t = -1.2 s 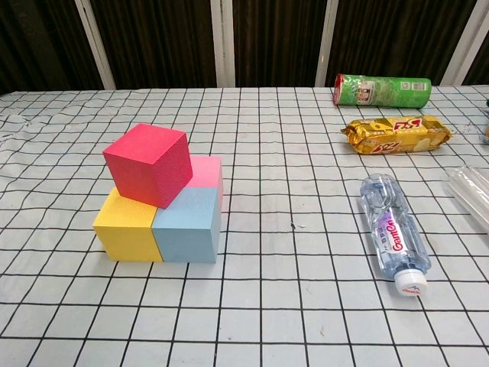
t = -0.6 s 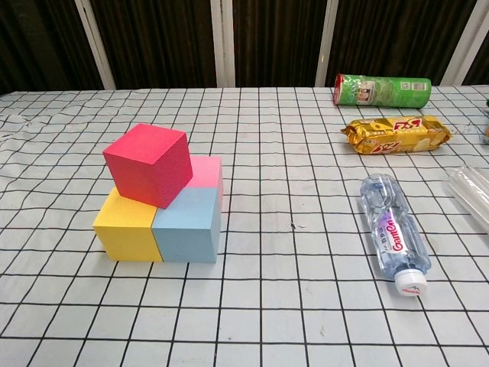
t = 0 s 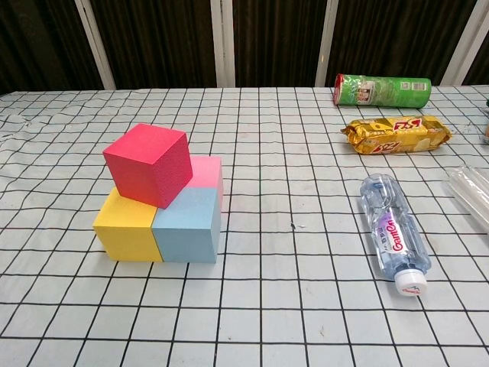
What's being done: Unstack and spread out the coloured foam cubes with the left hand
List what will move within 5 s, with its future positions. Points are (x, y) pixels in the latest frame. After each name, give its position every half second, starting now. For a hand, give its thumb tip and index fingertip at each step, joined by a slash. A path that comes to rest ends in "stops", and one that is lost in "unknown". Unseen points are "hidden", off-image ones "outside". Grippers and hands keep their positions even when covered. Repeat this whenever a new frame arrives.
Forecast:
red foam cube: (149, 164) (149, 164) (149, 164) (149, 164) (133, 142) (92, 128) (41, 141) (2, 151) stops
green foam cube: hidden hidden hidden hidden (149, 187) (149, 187) (149, 187) (149, 187) (149, 187) (150, 186) (159, 185)
pink foam cube: (196, 187) (196, 187) (196, 187) (196, 187) (196, 187) (196, 187) (196, 187) (196, 187) (196, 187) (196, 187) (206, 186)
left robot hand: outside outside (46, 159)/(122, 86) (110, 181)/(176, 110) (121, 164)/(171, 102) (78, 126)/(116, 68) (33, 105)/(71, 42) (64, 129)/(119, 56) (33, 180)/(111, 106) (16, 229)/(104, 157) (47, 253)/(131, 179)

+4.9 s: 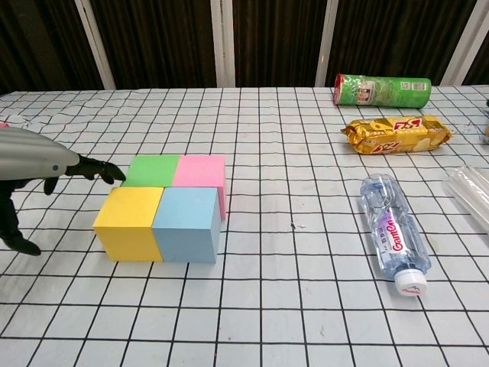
yellow foam cube: (132, 224) (135, 224) (142, 218) (111, 177) (101, 105) (111, 113) (117, 112) stops
green foam cube: (154, 186) (196, 183) (215, 181) (180, 180) (180, 180) (180, 180) (180, 180) (175, 175) (165, 162) (99, 140) (125, 156)
pink foam cube: (200, 187) (244, 184) (272, 181) stops
blue foam cube: (188, 225) (190, 225) (203, 224) stops
left robot hand: (39, 253)/(125, 180) (96, 256)/(173, 178) (130, 244)/(192, 176) (100, 201)/(142, 157) (91, 124)/(124, 72) (101, 130)/(143, 61) (130, 174)/(183, 109) (146, 203)/(197, 149) (164, 183)/(196, 141) (92, 159)/(127, 114) (83, 167)/(133, 106)

